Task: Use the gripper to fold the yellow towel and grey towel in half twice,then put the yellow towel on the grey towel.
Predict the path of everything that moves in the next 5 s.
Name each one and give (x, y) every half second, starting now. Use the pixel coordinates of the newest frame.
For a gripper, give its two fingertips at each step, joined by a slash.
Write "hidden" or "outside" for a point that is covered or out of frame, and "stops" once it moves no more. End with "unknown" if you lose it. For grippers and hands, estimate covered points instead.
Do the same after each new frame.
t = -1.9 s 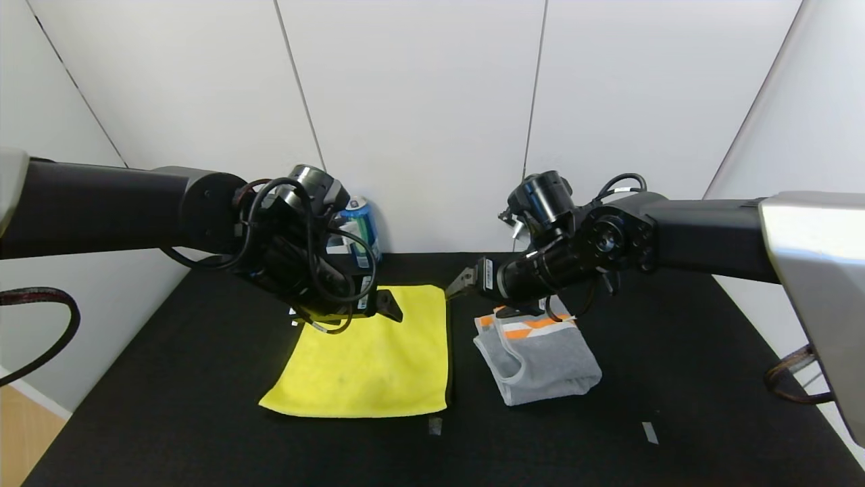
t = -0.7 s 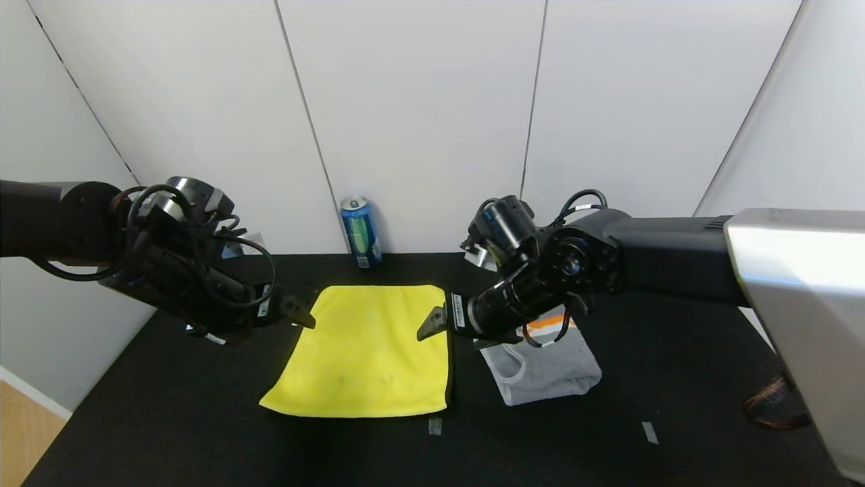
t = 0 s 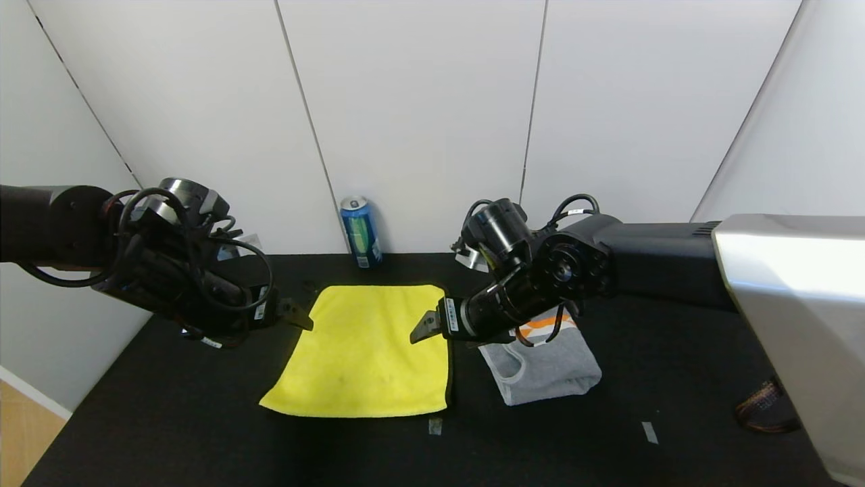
robot's left gripper: (245, 337)/(306, 328) (245, 337)/(306, 328) (246, 335)/(306, 326) (246, 335)/(306, 326) (246, 335)/(307, 326) (246, 380)/(304, 370) (251, 395)/(307, 384) (259, 395)/(314, 384) (264, 395)/(315, 385) (287, 391)/(297, 389) (290, 390)/(293, 390)
robot's right gripper: (415, 339)/(470, 344) (412, 338)/(465, 338) (415, 344)/(466, 339) (415, 344)/(466, 339) (416, 346)/(468, 339) (421, 400)/(469, 375) (420, 402)/(468, 376) (417, 402)/(466, 376) stops

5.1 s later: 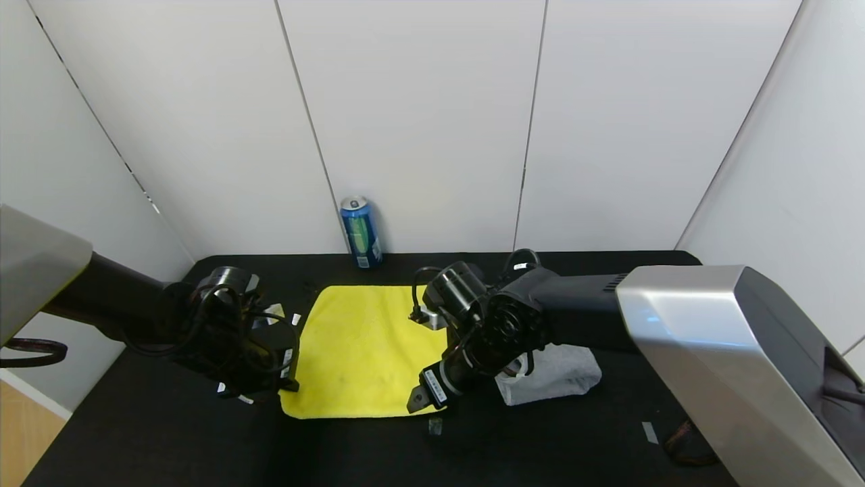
yellow towel: (369, 353) (369, 353) (369, 353) (368, 353) (368, 353) (365, 356) (361, 361) (358, 364) (355, 370) (355, 370) (358, 363)
robot's left gripper: (290, 390)/(293, 389) (289, 389)/(292, 388) (288, 387)/(291, 387) (287, 387)/(290, 386) (287, 387)/(290, 386) (277, 397)/(281, 396) (264, 395)/(267, 394) (260, 390)/(264, 389) (249, 399)/(253, 399) (245, 398)/(249, 397) (248, 386)/(252, 385)
robot's right gripper: (414, 408)/(463, 382) (406, 406)/(458, 387) (405, 402)/(456, 389) (423, 399)/(441, 395) (431, 398)/(434, 397) (433, 399)/(438, 398) (439, 395)/(443, 394) (440, 400)/(444, 399) (452, 414)/(457, 412) (451, 414)/(456, 412) (447, 399)/(451, 398)

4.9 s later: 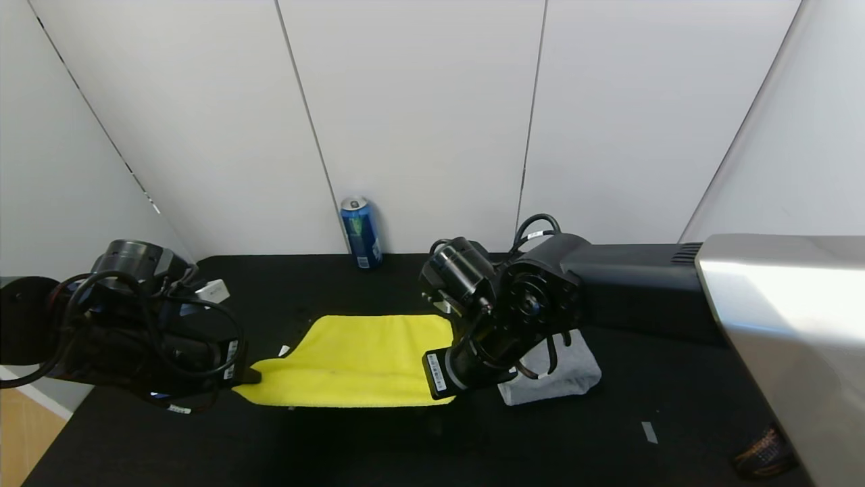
yellow towel: (358, 364) (359, 361) (359, 359) (360, 356) (363, 353) (365, 350) (366, 349) stops
robot's left gripper: (244, 393)/(248, 392) (253, 380)/(256, 379) (253, 378)/(257, 377) (255, 368)/(259, 367) (264, 363)/(267, 362) (271, 359)/(274, 359) (275, 353)/(278, 352) (283, 342)/(286, 341) (282, 345)/(297, 342) (273, 341)/(310, 333) (260, 332)/(305, 321)
robot's right gripper: (451, 408)/(455, 407) (446, 390)/(451, 389) (445, 388)/(449, 387) (445, 371)/(449, 370) (447, 361)/(451, 360) (446, 351)/(450, 351) (445, 336)/(449, 336) (450, 335)/(453, 335) (448, 335)/(452, 334) (433, 328)/(461, 326) (429, 313)/(467, 311)

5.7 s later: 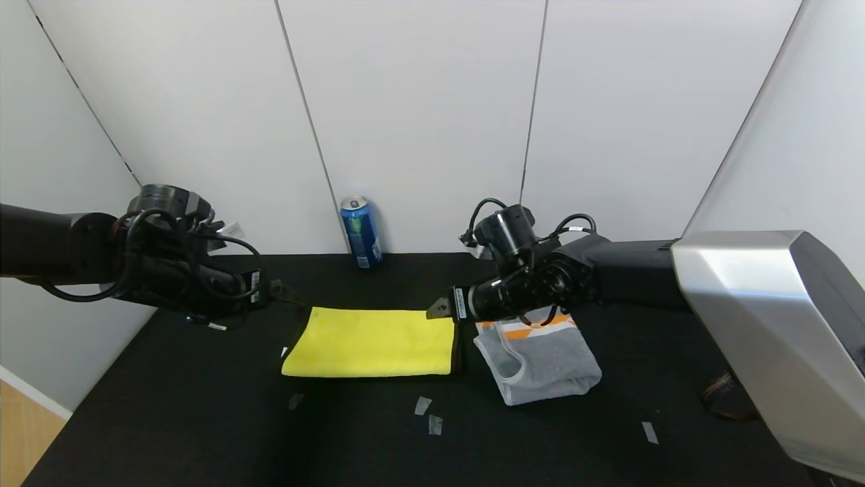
yellow towel: (373, 344) (373, 344) (373, 344) (373, 344) (373, 344) (373, 344) (373, 343) (376, 342) (383, 341) (390, 340) (402, 338)
robot's left gripper: (245, 316)/(297, 303) (234, 322)/(290, 308) (232, 322)/(287, 308) (231, 323)/(287, 309) (228, 324)/(284, 310) stops
robot's right gripper: (432, 316)/(477, 315) (428, 329)/(475, 333) (424, 348)/(471, 350) (420, 352)/(467, 354) (425, 356)/(455, 357) (439, 358)/(443, 358) (439, 358)/(443, 358) (439, 358)/(443, 358) (440, 354)/(443, 354) (447, 349)/(451, 349) (464, 326)/(467, 326)

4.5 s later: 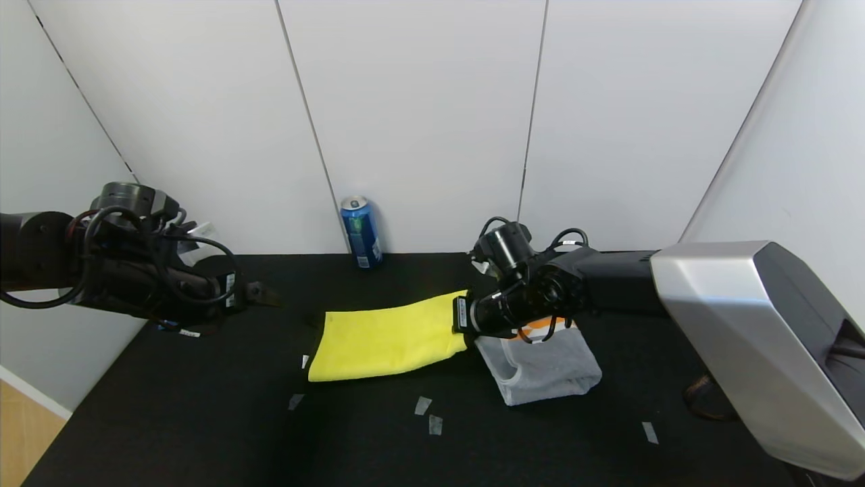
yellow towel: (391, 340) (402, 338) (414, 335) (421, 335) (420, 336) (418, 338) (414, 339) (410, 341) stops
robot's right gripper: (454, 341)/(457, 341) (465, 325)/(468, 326) (478, 320)/(481, 321) (499, 316)/(502, 317) (495, 312)/(499, 313) (466, 315)/(470, 315) (437, 324)/(440, 324) (422, 335)/(426, 336) (415, 347)/(419, 347) (409, 342)/(413, 342) (398, 346)/(418, 345)

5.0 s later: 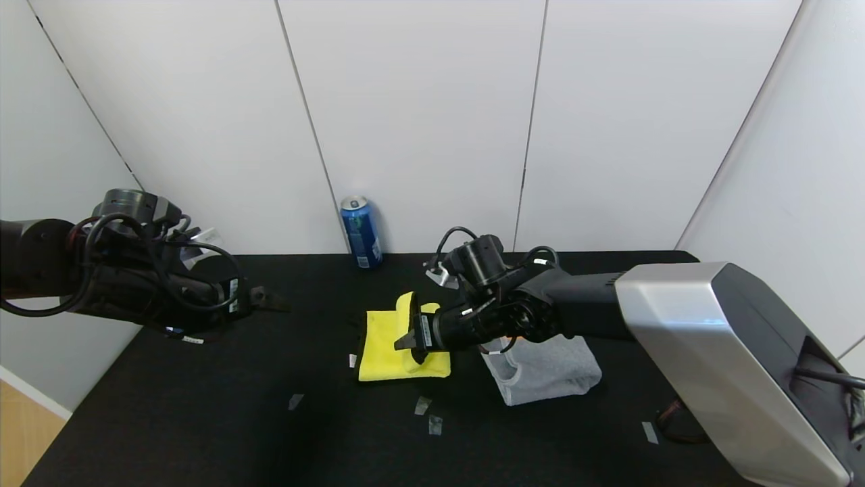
robot's left gripper: (232, 328)/(286, 311) (232, 328)/(286, 312) (230, 327)/(285, 310) (230, 326)/(285, 309) (236, 325)/(292, 310) (267, 331)/(323, 316) (300, 348)/(349, 331) (319, 362)/(367, 346) (325, 364)/(371, 348) (331, 369)/(377, 354) (342, 368)/(387, 355)
robot's right gripper: (398, 346)/(418, 345) (386, 337)/(422, 337) (375, 327)/(419, 327) (368, 321)/(415, 319) (389, 309)/(436, 311) (419, 304)/(465, 311) (419, 315)/(463, 322) (416, 328)/(458, 333) (416, 340)/(458, 344) (412, 347)/(454, 350) (411, 344)/(452, 349)

